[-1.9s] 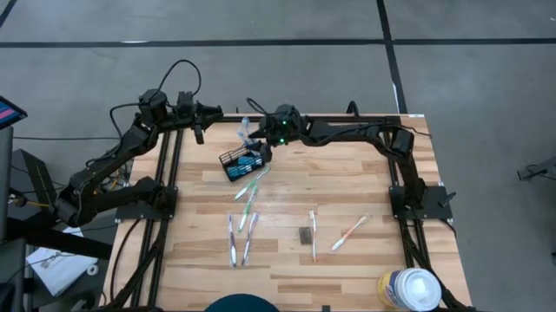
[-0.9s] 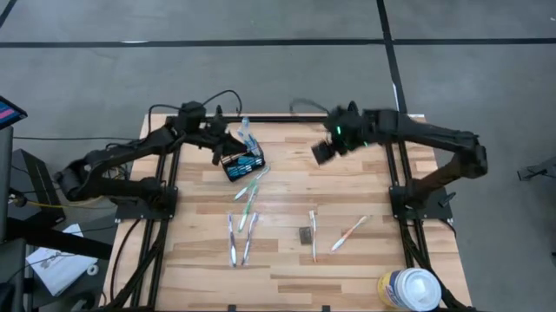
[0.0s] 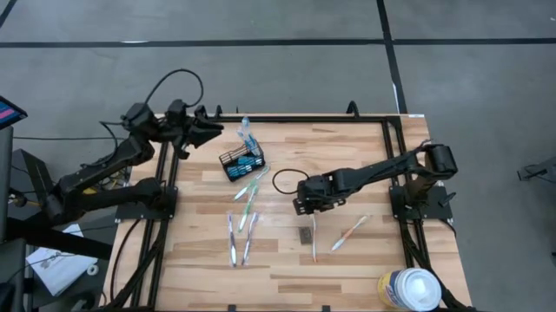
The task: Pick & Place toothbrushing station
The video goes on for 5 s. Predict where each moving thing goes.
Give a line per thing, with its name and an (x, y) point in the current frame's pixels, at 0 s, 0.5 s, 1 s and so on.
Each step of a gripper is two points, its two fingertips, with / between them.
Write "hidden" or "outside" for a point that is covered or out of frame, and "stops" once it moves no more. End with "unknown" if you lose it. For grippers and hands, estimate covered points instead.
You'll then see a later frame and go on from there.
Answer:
orange and white wrapped toothbrush: (314, 237) (314, 237) (314, 237) (302, 214) (291, 170) (278, 125) (261, 127) (250, 130) (253, 135) (251, 138) (249, 142)
robot's left gripper: (223, 127)/(221, 131) (226, 133)/(225, 137) (227, 137)/(226, 141) (227, 137)/(226, 141) (227, 134)/(227, 138) (229, 135)/(228, 138) stops
robot's right gripper: (307, 212)/(316, 210) (308, 211)/(317, 209) (310, 212)/(318, 210) (304, 205)/(304, 205) (286, 143)/(286, 143) (282, 112)/(282, 112) (256, 116)/(256, 116) (252, 117)/(252, 117) (253, 123)/(253, 123) (250, 130)/(250, 130) (247, 139)/(247, 139)

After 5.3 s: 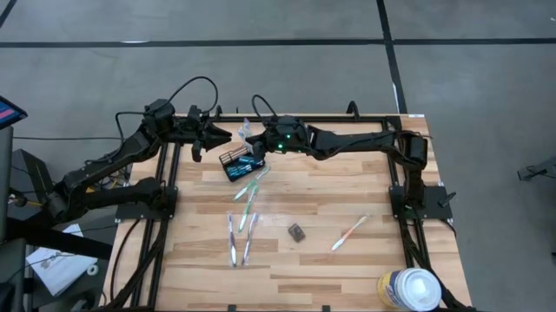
robot's left gripper: (232, 135)/(231, 139) (232, 134)/(231, 138) (232, 134)/(232, 138) (236, 134)/(235, 138) (238, 130)/(237, 135) (239, 133)/(238, 138) (239, 132)/(238, 137) (242, 129)/(241, 133) (242, 137)/(241, 141) stops
robot's right gripper: (247, 139)/(247, 139) (245, 142)/(248, 140) (242, 139)/(247, 133) (273, 147)/(283, 141) (326, 197)/(342, 198) (324, 223)/(339, 227) (315, 207)/(329, 209) (323, 211)/(338, 216) (300, 190)/(309, 193) (305, 187)/(314, 192) (329, 201)/(340, 201)

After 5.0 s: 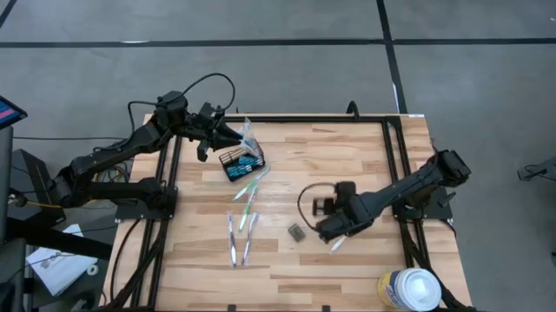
orange and white wrapped toothbrush: (349, 233) (349, 233) (349, 233) (349, 233) (349, 233) (349, 230) (346, 216) (343, 202) (333, 177) (310, 162) (301, 159)
robot's left gripper: (242, 138)/(240, 142) (247, 136)/(245, 139) (255, 143)/(254, 147) (259, 143)/(259, 147) (259, 143)/(259, 146) (259, 143)/(259, 147) (259, 143)/(259, 147) (259, 141)/(259, 145) (262, 144)/(262, 147) (265, 149)/(264, 153) (268, 157)/(268, 160)
robot's right gripper: (329, 201)/(340, 201) (365, 209)/(367, 198) (387, 211)/(386, 201) (371, 223)/(368, 214) (362, 227)/(359, 218) (353, 231)/(351, 224) (347, 230)/(346, 225) (349, 212)/(349, 212) (341, 176)/(341, 176) (309, 156)/(309, 156) (309, 159)/(309, 159)

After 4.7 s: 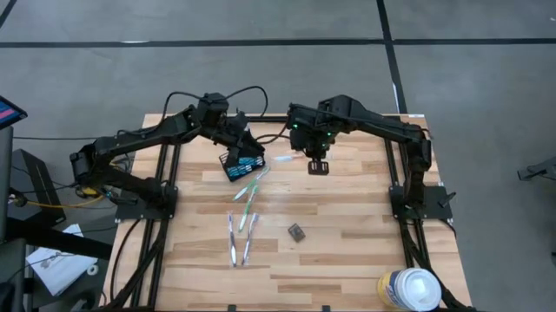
robot's left gripper: (264, 151)/(263, 155) (270, 157)/(269, 160) (273, 160)/(272, 164) (276, 162)/(274, 166) (273, 154)/(271, 157) (271, 168)/(268, 170) (279, 178)/(276, 180) (279, 174)/(277, 175) (279, 182)/(277, 183) (282, 181)/(280, 182) (284, 179)/(284, 179)

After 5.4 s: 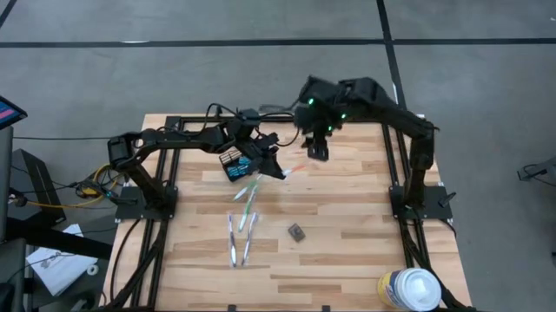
orange and white wrapped toothbrush: (299, 167) (272, 115) (246, 63) (236, 54) (248, 62) (253, 66) (253, 68) (266, 81) (274, 103) (273, 126) (269, 135)
robot's left gripper: (284, 178)/(284, 179) (285, 138)/(285, 138) (256, 83)/(255, 83) (246, 84)/(245, 84) (256, 92)/(256, 93) (257, 96)/(257, 97) (257, 99)/(257, 100) (255, 92)/(253, 101) (240, 86)/(241, 93) stops
robot's right gripper: (303, 148)/(304, 138) (305, 98)/(311, 84) (301, 42)/(308, 31) (252, 59)/(254, 46) (250, 65)/(251, 52) (250, 65)/(251, 56) (250, 63)/(250, 62) (261, 62)/(261, 62) (264, 111)/(264, 111) (264, 125)/(264, 125) (264, 126)/(264, 126)

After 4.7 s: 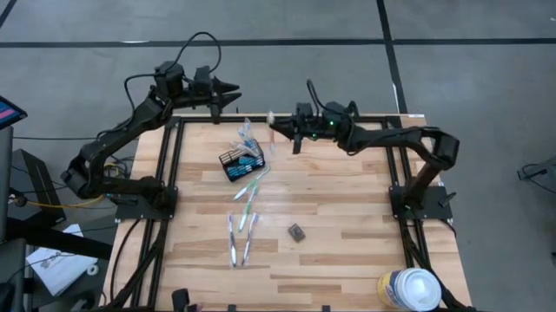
orange and white wrapped toothbrush: (272, 134) (267, 135) (261, 135) (256, 136) (253, 137) (253, 140) (253, 143) (252, 150) (254, 150) (256, 149) (257, 146)
robot's left gripper: (240, 89)/(241, 95) (241, 87)/(243, 93) (241, 87)/(243, 93) (241, 87)/(243, 93) (241, 87)/(243, 93) (241, 87)/(243, 93) (241, 89)/(243, 95) (243, 105)/(245, 111) stops
robot's right gripper: (270, 125)/(270, 125) (260, 126)/(260, 126) (260, 123)/(260, 123) (253, 126)/(253, 126) (249, 127)/(249, 127) (252, 132)/(252, 132) (249, 137)/(249, 137) (248, 144)/(248, 144) (248, 150)/(248, 147) (249, 153)/(250, 143) (255, 136)/(256, 125)

